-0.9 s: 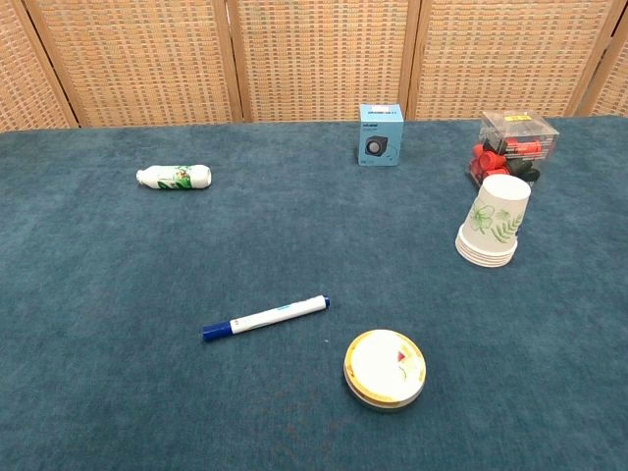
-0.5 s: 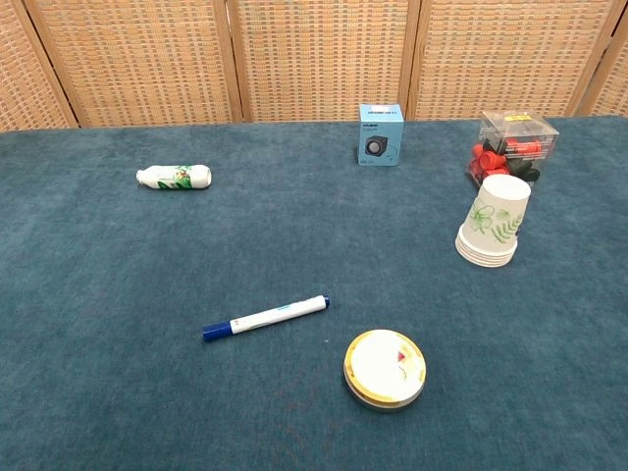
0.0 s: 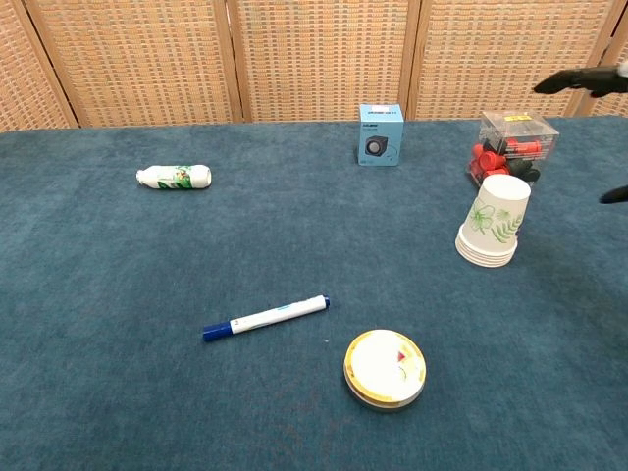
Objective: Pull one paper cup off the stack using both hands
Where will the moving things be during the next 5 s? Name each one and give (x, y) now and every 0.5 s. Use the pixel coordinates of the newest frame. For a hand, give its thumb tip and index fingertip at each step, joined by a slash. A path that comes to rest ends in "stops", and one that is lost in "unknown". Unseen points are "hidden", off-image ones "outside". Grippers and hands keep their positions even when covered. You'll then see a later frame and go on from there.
paper cup with green leaf print: (496, 216) (496, 216) (495, 215) (480, 201) (422, 140) (377, 107) (358, 111) (358, 114) (365, 115) (372, 115) (404, 99)
paper cup stack with blue flower print: (491, 228) (491, 228) (490, 227) (474, 213) (412, 147) (364, 111) (344, 116) (345, 119) (350, 117) (354, 119) (282, 125)
left robot hand: outside outside outside outside outside (193, 114)/(203, 18) (267, 117)/(282, 57) (294, 110)/(301, 75) (307, 93)/(313, 83) (311, 97)/(316, 88) (262, 83)/(273, 75)
right robot hand: (600, 200)/(534, 89) (521, 220)/(468, 157) (496, 224)/(463, 183) (482, 202)/(466, 177) (428, 127)/(423, 108) (386, 84)/(387, 69) (366, 88)/(367, 74) (367, 91)/(368, 78) (372, 92)/(372, 80) (378, 91)/(378, 80) (416, 78)/(413, 66)

